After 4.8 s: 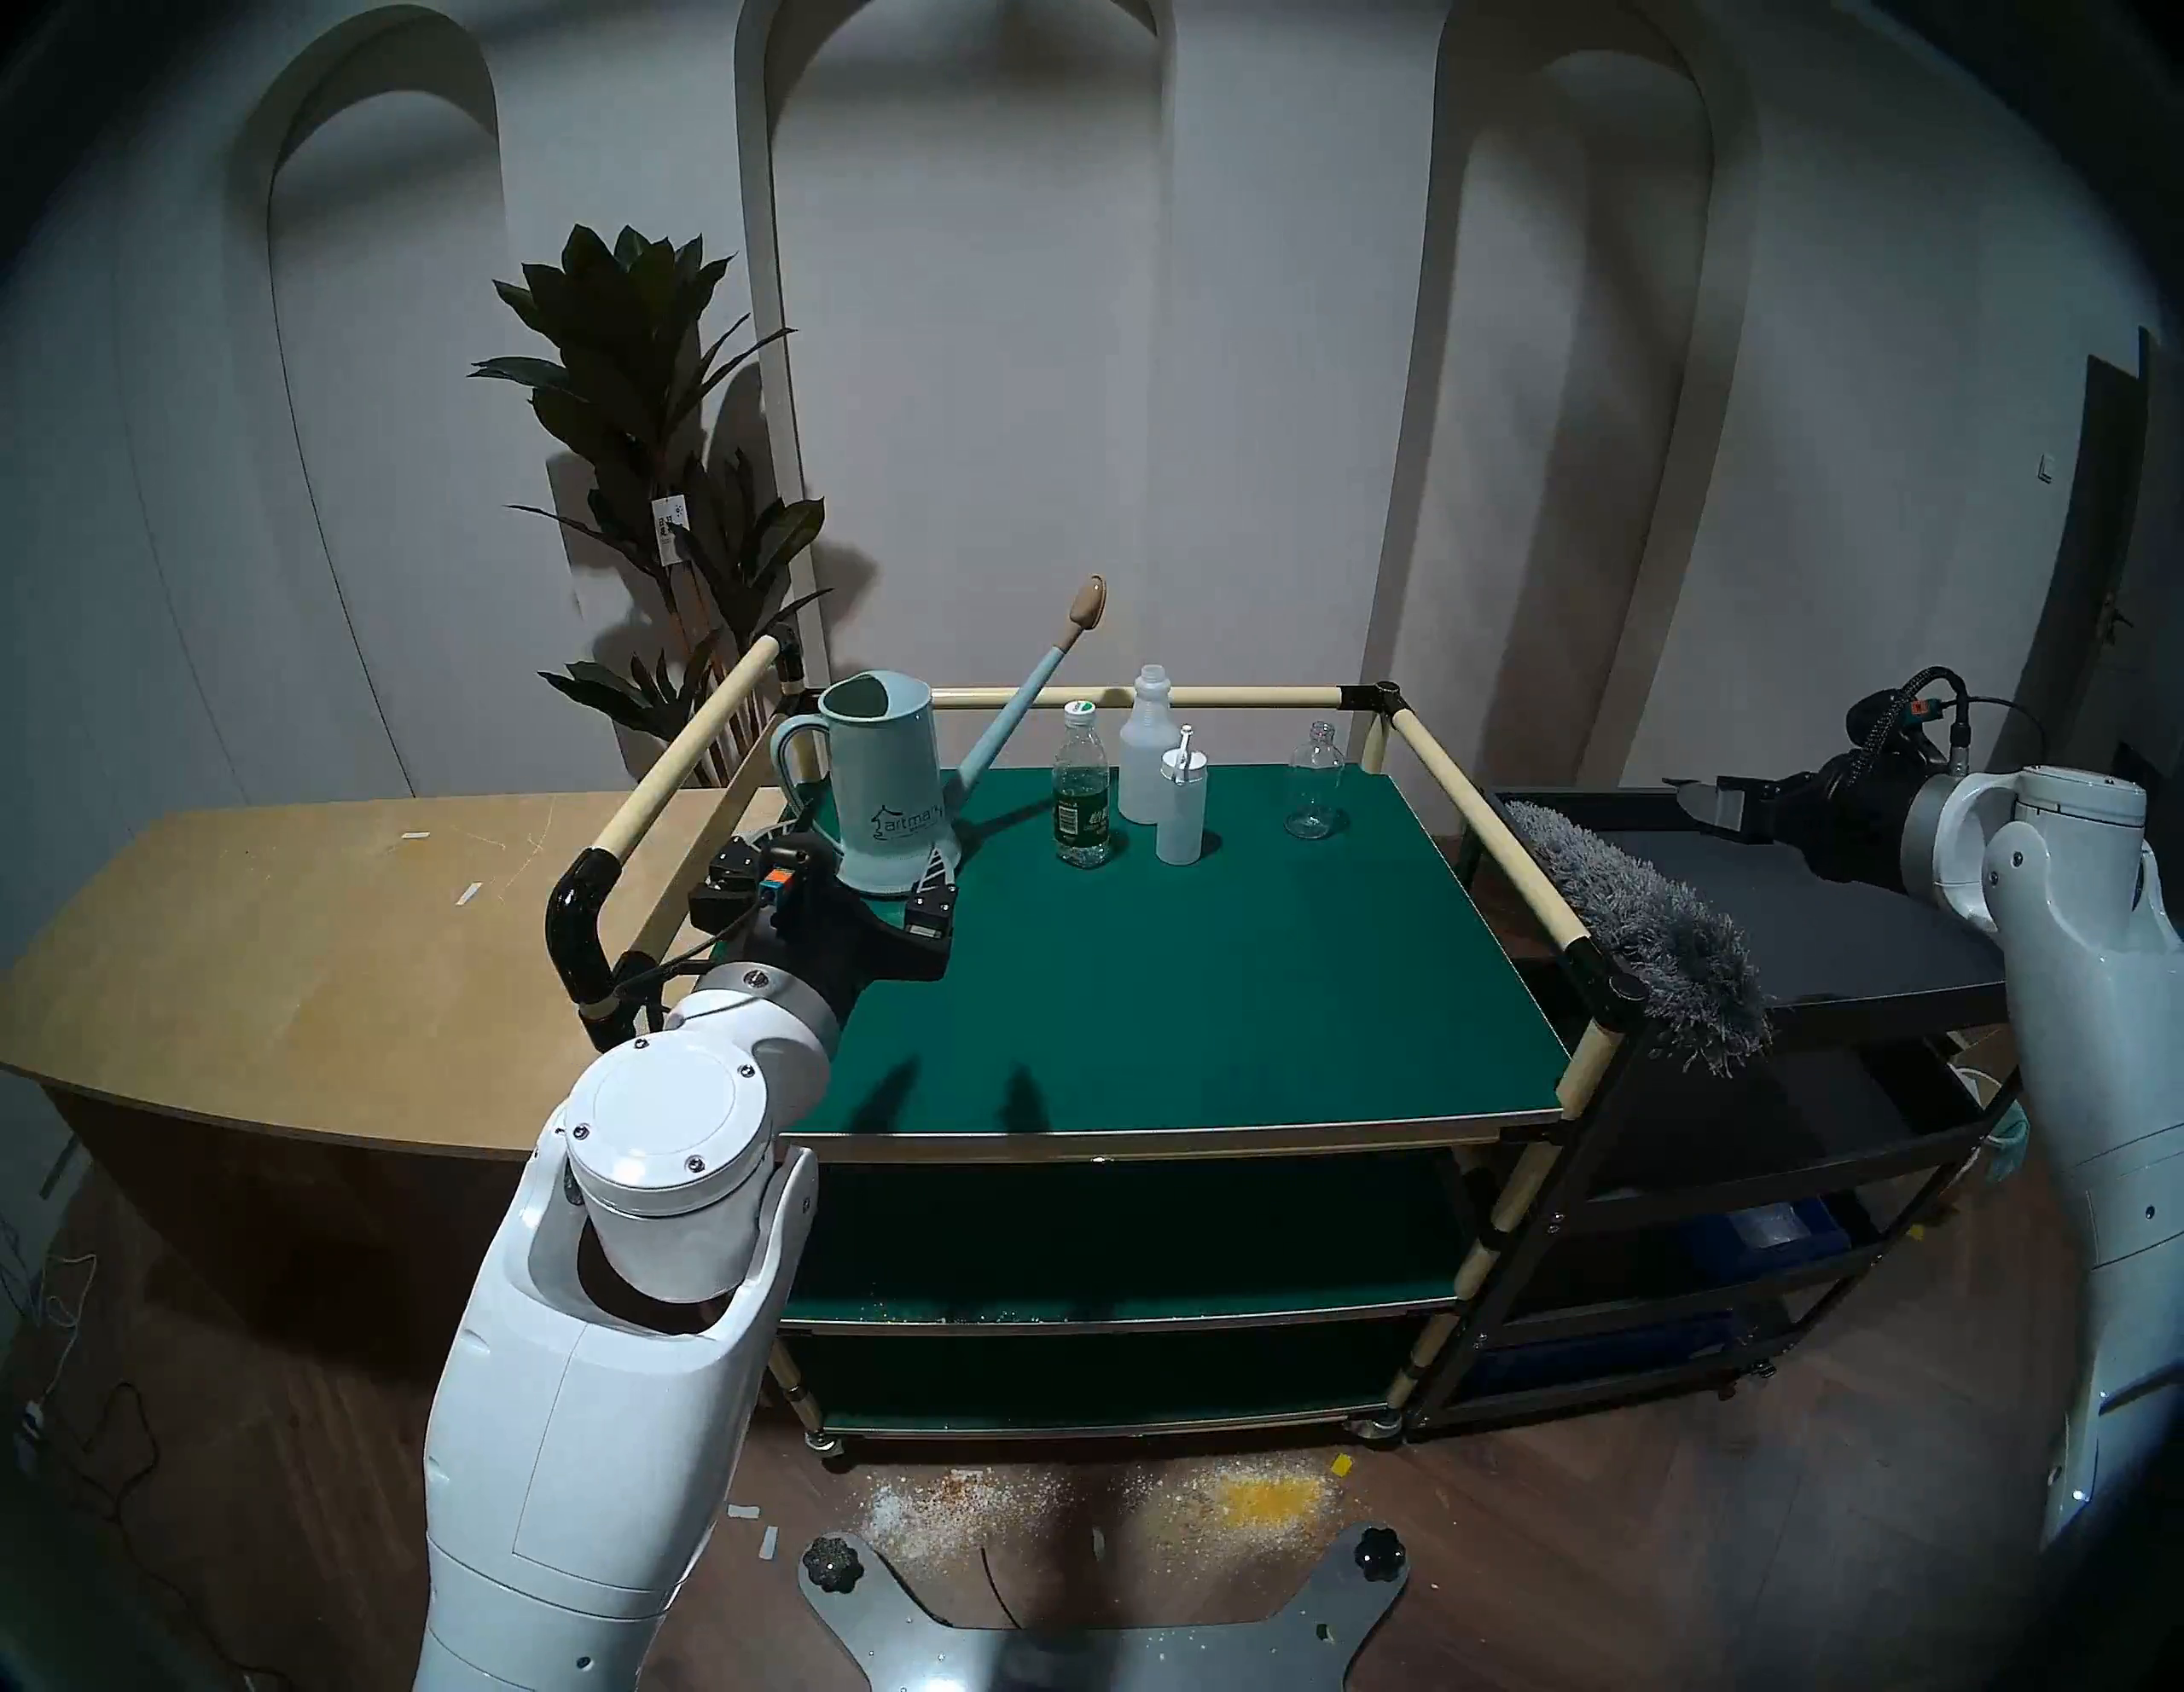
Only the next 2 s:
robot's right gripper: [1740, 788]/[1665, 789] [1569, 810]/[1497, 815] [1469, 877]/[1387, 878] [1467, 872]/[1372, 863] [1482, 865]/[1384, 851]

